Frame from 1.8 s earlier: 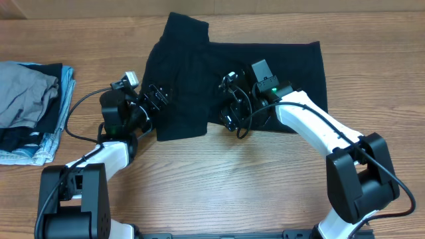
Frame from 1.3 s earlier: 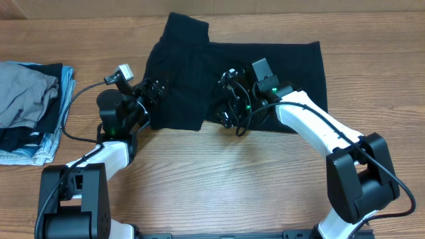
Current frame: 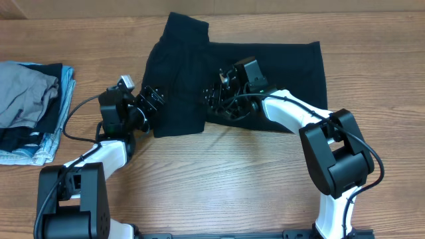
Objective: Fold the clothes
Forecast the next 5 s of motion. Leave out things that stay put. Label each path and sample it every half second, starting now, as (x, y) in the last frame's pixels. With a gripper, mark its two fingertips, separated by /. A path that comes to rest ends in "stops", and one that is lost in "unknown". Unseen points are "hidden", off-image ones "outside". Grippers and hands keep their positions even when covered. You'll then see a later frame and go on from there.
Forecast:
robot's left gripper: (154, 99)/(166, 86) (152, 105)/(165, 91) (147, 104)/(163, 90) (153, 103)/(164, 94) (160, 96)/(160, 95) (160, 81)/(160, 81) (161, 74)/(161, 74) (161, 83)/(162, 83) (155, 95)/(164, 87) (148, 80)/(160, 75) (141, 43)/(154, 38)
robot's right gripper: (195, 103)/(209, 112) (196, 104)/(211, 113) (195, 104)/(208, 112) (197, 108)/(208, 115) (199, 104)/(199, 104) (196, 95)/(196, 95) (202, 90)/(202, 90) (209, 91)/(209, 91) (202, 92)/(219, 96) (226, 79)/(247, 80) (281, 35)/(308, 38)

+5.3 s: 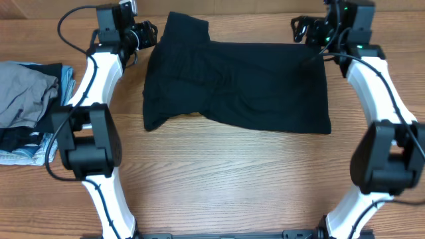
black t-shirt: (232, 80) (232, 80) (232, 80) (232, 80) (232, 80) (232, 80) (232, 80) (233, 80) (235, 86) (236, 90) (236, 93)
robot's left gripper: (144, 34)/(156, 30) (148, 47)/(160, 44) (149, 45)/(161, 43) (153, 44)/(164, 44) (158, 49)/(167, 48) (162, 49)/(167, 48) (165, 42)/(165, 42) (160, 39)/(160, 39) (165, 41)/(165, 41) (167, 54)/(167, 54) (158, 62)/(158, 62)
robot's right gripper: (291, 25)/(318, 26) (288, 40)/(312, 42) (294, 45)/(319, 49) (297, 45)/(322, 50) (300, 44)/(325, 50) (308, 48)/(325, 52) (308, 52)/(309, 53) (318, 54)/(319, 54) (333, 58)/(333, 58) (331, 82)/(331, 82) (332, 92)/(332, 92)

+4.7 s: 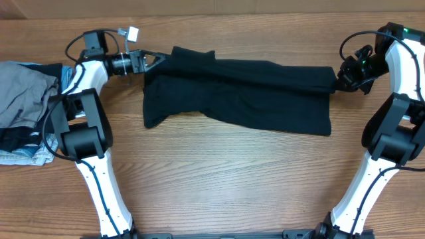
robot's left gripper: (165, 56)/(165, 56) (159, 67)/(159, 67) (161, 80)/(161, 80) (156, 86)/(161, 85) (148, 64)/(155, 65) (144, 85)/(154, 82) (155, 69)/(169, 68) (158, 78)/(173, 75) (177, 79)/(187, 73) (176, 90)/(182, 81) (161, 109)/(174, 102)
robot's right gripper: (333, 87)/(333, 88) (329, 98)/(330, 99) (323, 96)/(328, 102) (326, 66)/(347, 83) (266, 64)/(290, 73) (245, 76)/(265, 80) (246, 78)/(267, 83) (246, 77)/(267, 82) (251, 65)/(276, 75) (273, 56)/(296, 70) (273, 58)/(296, 73)

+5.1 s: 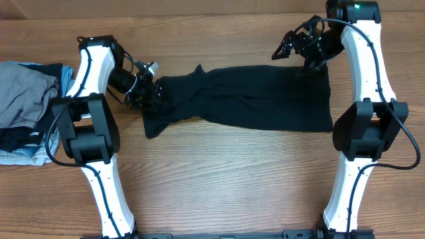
black t-shirt: (239, 98) (239, 98) (239, 98) (239, 98) (239, 98) (239, 98) (236, 93) (234, 89) (233, 83) (231, 78) (247, 84)
robot's left gripper: (158, 109)/(172, 103) (136, 89)/(157, 80) (122, 97)/(144, 86) (141, 107)/(148, 103) (138, 107)/(156, 97) (151, 102)/(165, 92) (170, 100)/(170, 100) (156, 61)/(157, 60) (156, 37)/(156, 37) (210, 41)/(211, 42) (250, 48)/(250, 48)
robot's right gripper: (272, 59)/(295, 74) (227, 64)/(250, 67) (201, 79)/(218, 83) (221, 90)/(221, 90) (226, 96)/(227, 96) (236, 91)/(237, 92) (241, 89)/(242, 90) (244, 81)/(244, 81) (252, 74)/(252, 74) (331, 46)/(332, 47) (353, 44)/(359, 51)

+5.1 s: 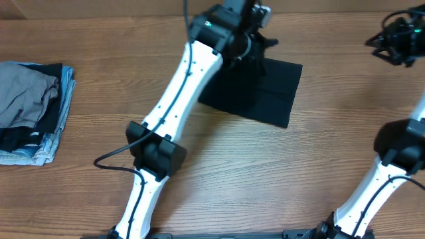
black t-shirt: (250, 85) (256, 88) (256, 88) (256, 88) (256, 88) (260, 89) (270, 92) (266, 90) (239, 83) (212, 75) (196, 72)
robot's left gripper: (260, 55)/(261, 55) (271, 72)/(279, 74) (248, 76)/(278, 84) (192, 72)/(221, 69) (201, 82)/(224, 79) (211, 86)/(230, 82) (227, 82)/(236, 79) (235, 78)/(235, 78) (187, 46)/(188, 46) (160, 55)/(184, 45) (159, 56)/(181, 46)
robot's right gripper: (370, 42)/(376, 51) (386, 28)/(402, 55) (375, 24)/(391, 52) (336, 40)/(355, 65) (328, 38)/(346, 64) (320, 38)/(338, 63) (320, 37)/(338, 63) (329, 37)/(347, 63) (331, 31)/(350, 56) (256, 43)/(279, 58) (251, 43)/(273, 59)

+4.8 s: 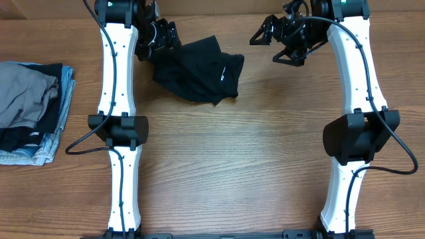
black t-shirt: (197, 71) (195, 73) (195, 74) (185, 74) (121, 81) (44, 90) (34, 76) (19, 54) (6, 36) (0, 32) hidden
robot's left gripper: (159, 55)/(181, 45) (162, 77)/(181, 68) (166, 87)/(167, 86) (156, 67)/(156, 67) (119, 55)/(119, 54) (11, 61)/(12, 61) (22, 35)/(22, 35) outside outside outside outside
robot's right gripper: (251, 44)/(273, 59) (255, 42)/(277, 59) (265, 41)/(286, 59) (270, 39)/(291, 58) (270, 39)/(291, 58) (269, 36)/(289, 56) (269, 36)/(288, 55) (269, 43)/(288, 63) (252, 47)/(272, 67) (242, 46)/(262, 65) (242, 46)/(262, 65)

